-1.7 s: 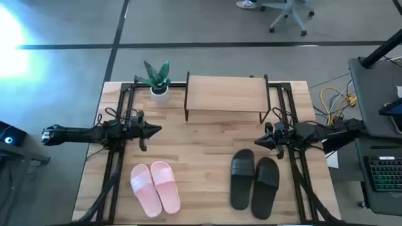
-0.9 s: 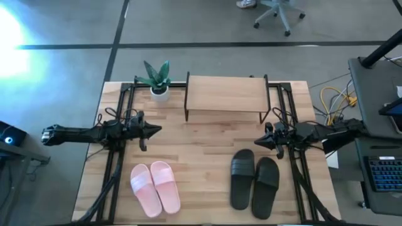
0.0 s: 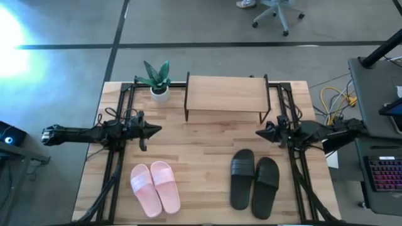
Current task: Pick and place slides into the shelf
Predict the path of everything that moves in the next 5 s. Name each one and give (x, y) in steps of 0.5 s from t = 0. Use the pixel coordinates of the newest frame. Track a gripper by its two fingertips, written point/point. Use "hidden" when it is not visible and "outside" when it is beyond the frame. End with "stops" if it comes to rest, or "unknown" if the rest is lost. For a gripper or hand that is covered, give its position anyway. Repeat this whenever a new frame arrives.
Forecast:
black slide sandal: (266, 188) (266, 188) (266, 188) (266, 188) (266, 188) (266, 187) (267, 185) (267, 185) (267, 183) (267, 180) (257, 181)
robot's right gripper: (256, 131)/(256, 131) (257, 124)/(257, 124) (253, 136)/(254, 135) (251, 149)/(253, 144) (261, 183)/(263, 174) (264, 184)/(267, 176) (267, 179)/(270, 172) (265, 183)/(269, 176) (267, 178)/(271, 171) (270, 171)/(273, 167) (269, 171)/(269, 171)

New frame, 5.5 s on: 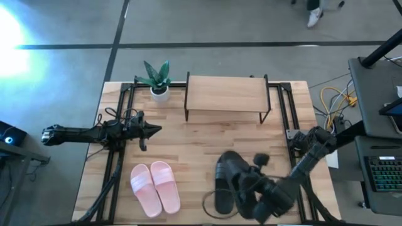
black slide sandal: (240, 184) (231, 131) (236, 104) (239, 97) (241, 94) (242, 92) (243, 92) (242, 93) (241, 93) stops
robot's right gripper: (239, 163)/(239, 163) (230, 114)/(230, 114) (239, 86)/(239, 86) (240, 78)/(241, 78) (237, 78)/(237, 78) (241, 80)/(241, 79) (240, 78)/(242, 73) (241, 83)/(243, 77) (242, 83)/(245, 78) (247, 88)/(249, 83) (248, 98)/(250, 92)

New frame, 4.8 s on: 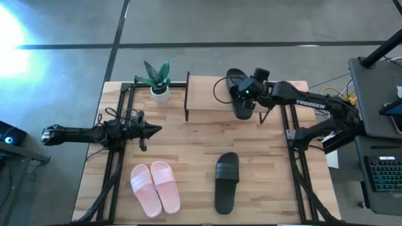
black slide sandal: (227, 183) (227, 183) (227, 183) (227, 183) (227, 183) (227, 183) (226, 182) (224, 177) (222, 173) stops
robot's right gripper: (248, 88)/(250, 82) (242, 126)/(244, 120) (243, 165)/(243, 158) (237, 183)/(237, 176) (230, 182)/(231, 176) (228, 177)/(230, 171) (228, 177)/(229, 171) (224, 169)/(226, 163) (225, 164)/(227, 159) (228, 175)/(230, 169) (228, 171)/(230, 165)

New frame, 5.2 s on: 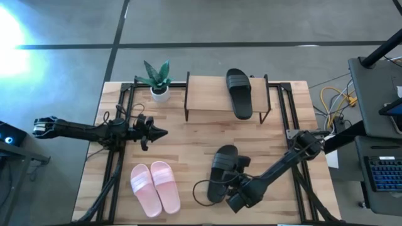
black slide sandal: (222, 173) (223, 173) (222, 168) (220, 139) (217, 111) (216, 88) stops
robot's left gripper: (167, 131)/(167, 131) (167, 132)/(167, 132) (168, 132)/(168, 132) (168, 131)/(168, 131) (168, 129)/(168, 129) (170, 129)/(170, 129) (170, 129)/(170, 129) (170, 129)/(170, 129) (172, 117)/(172, 117) (193, 92)/(193, 92) (203, 72)/(203, 72)
robot's right gripper: (228, 170)/(230, 164) (227, 159)/(229, 154) (219, 155)/(219, 155) (217, 108)/(217, 108) (215, 77)/(215, 76) (216, 74)/(216, 74) (219, 80)/(220, 76) (222, 89)/(223, 83) (239, 90)/(243, 87) (270, 80)/(270, 80) (262, 84)/(262, 84)

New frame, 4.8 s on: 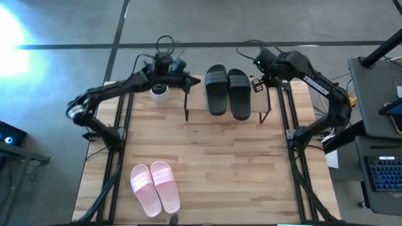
robot's left gripper: (199, 79)/(199, 79) (203, 72)/(203, 72) (201, 77)/(201, 77) (202, 77)/(202, 77) (204, 77)/(204, 77) (200, 73)/(200, 73) (203, 78)/(203, 78) (206, 78)/(206, 78) (203, 79)/(203, 79) (216, 97)/(216, 97) (218, 98)/(218, 98)
robot's right gripper: (267, 83)/(267, 83) (256, 88)/(256, 88) (253, 87)/(253, 87) (250, 86)/(250, 86) (252, 89)/(252, 89) (262, 79)/(262, 79) (261, 79)/(261, 79) (263, 81)/(263, 81) (265, 101)/(265, 101) (267, 107)/(267, 107) (260, 121)/(260, 121)

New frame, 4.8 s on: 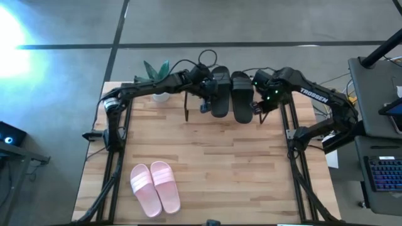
robot's left gripper: (218, 97)/(218, 97) (218, 98)/(218, 98) (218, 98)/(218, 98) (218, 98)/(218, 98) (217, 96)/(217, 96) (218, 106)/(218, 106) (220, 118)/(220, 118) (220, 112)/(220, 112) (216, 112)/(216, 112) (200, 95)/(200, 95) (179, 96)/(179, 96)
robot's right gripper: (263, 114)/(263, 114) (255, 129)/(255, 129) (244, 128)/(244, 128) (241, 121)/(241, 121) (240, 118)/(240, 118) (250, 104)/(250, 104) (254, 105)/(254, 105) (254, 105)/(254, 105) (254, 105)/(254, 105) (256, 104)/(256, 104) (257, 104)/(258, 104)

